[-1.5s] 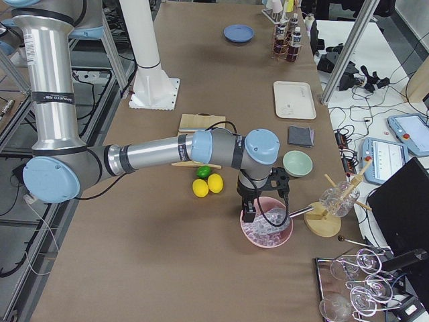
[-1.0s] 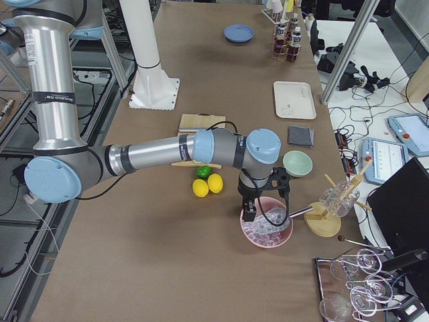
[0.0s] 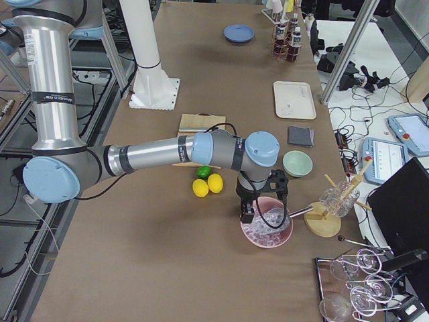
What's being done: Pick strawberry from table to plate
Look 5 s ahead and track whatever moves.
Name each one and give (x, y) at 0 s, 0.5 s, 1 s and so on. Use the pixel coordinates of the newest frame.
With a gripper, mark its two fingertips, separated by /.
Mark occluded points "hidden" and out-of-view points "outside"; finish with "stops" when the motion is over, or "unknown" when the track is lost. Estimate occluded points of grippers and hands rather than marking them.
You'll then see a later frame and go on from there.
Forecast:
robot's left gripper: outside outside outside outside outside outside/(248, 2) (251, 5)/(248, 10) (247, 17)/(244, 22) (244, 22)/(241, 26) (243, 24)/(240, 28) (241, 27)/(240, 29)
robot's right gripper: (241, 195)/(244, 219) (241, 196)/(242, 220) (241, 195)/(243, 219) (242, 194)/(244, 218) (244, 192)/(246, 216) (250, 187)/(253, 210) (258, 171)/(259, 192) (260, 160)/(259, 179) (260, 156)/(259, 175) (259, 151)/(258, 169) (255, 146)/(255, 164)

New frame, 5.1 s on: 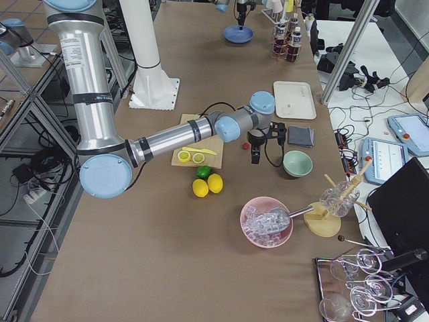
blue plate: (238, 34) (241, 35) (244, 37) (245, 44) (239, 63) (231, 80) (225, 94) stops
red strawberry: (245, 146) (245, 146) (245, 146) (245, 146) (245, 146) (245, 146) (245, 146) (245, 146) (245, 146) (244, 143) (238, 125)
robot's left gripper: (241, 27)/(240, 29) (241, 29)/(241, 29) (242, 30)/(242, 30) (244, 36)/(244, 36) (235, 57)/(235, 57) (227, 77)/(227, 77) (222, 82)/(223, 82) (224, 76)/(226, 79) (225, 72)/(227, 75) (225, 69)/(228, 73) (230, 62)/(233, 65)
robot's right gripper: (254, 145)/(254, 163) (251, 140)/(252, 157) (251, 138)/(251, 155) (253, 136)/(254, 152) (260, 133)/(261, 148) (261, 133)/(261, 148) (256, 132)/(255, 146) (250, 136)/(250, 150) (247, 139)/(247, 151) (246, 142)/(246, 147) (245, 119)/(245, 123)

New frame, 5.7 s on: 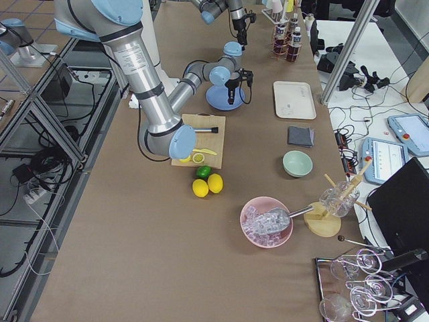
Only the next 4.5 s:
red strawberry: (230, 102) (224, 99) (221, 97) stops
robot's left gripper: (245, 45)/(243, 50) (253, 35)/(251, 41) (252, 30)/(251, 36) (249, 24)/(247, 30) (246, 22)/(244, 28) (245, 14)/(243, 19) outside/(240, 5) outside stops
robot's right gripper: (231, 100)/(231, 104) (223, 96)/(223, 100) (222, 97)/(222, 100) (221, 97)/(221, 101) (224, 89)/(223, 98) (234, 89)/(232, 101) (246, 118)/(247, 131) (247, 157)/(250, 174) (245, 187)/(246, 208) (243, 194)/(243, 217)

